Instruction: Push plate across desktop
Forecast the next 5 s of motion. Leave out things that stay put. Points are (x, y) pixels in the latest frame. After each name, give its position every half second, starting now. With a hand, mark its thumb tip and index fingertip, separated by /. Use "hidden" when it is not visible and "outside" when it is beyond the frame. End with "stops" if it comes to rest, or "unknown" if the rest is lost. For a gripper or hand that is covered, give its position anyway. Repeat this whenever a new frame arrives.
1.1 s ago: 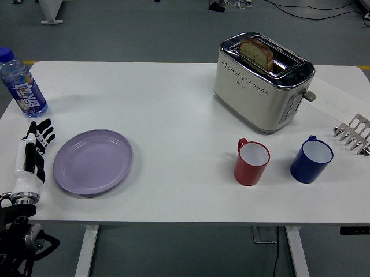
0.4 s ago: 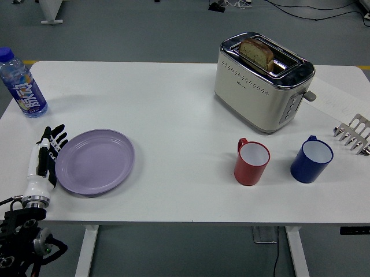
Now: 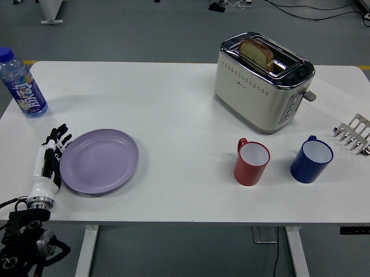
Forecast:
purple plate: (99, 161) (105, 160) (111, 160) (119, 160) (131, 162) (143, 166) (157, 171) (169, 178) (173, 179) stops
black and white robot hand: (55, 129)/(64, 125) (60, 126)/(66, 120) (68, 126)/(75, 120) (77, 127)/(84, 121) (91, 129)/(98, 123) (105, 134)/(113, 127) (120, 137)/(128, 130) (134, 136)/(142, 129) (137, 136)/(147, 128) (107, 118)/(117, 110) (59, 107)/(73, 103)

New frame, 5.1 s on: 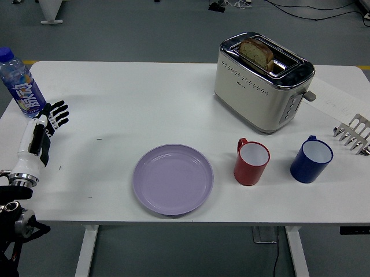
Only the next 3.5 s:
black and white robot hand: (48, 104)/(63, 102) (13, 107)/(31, 106) (2, 109)/(21, 108) (1, 108)/(20, 107) (0, 109)/(19, 105) (2, 108)/(22, 104) (6, 108)/(29, 107) (8, 111)/(30, 110)

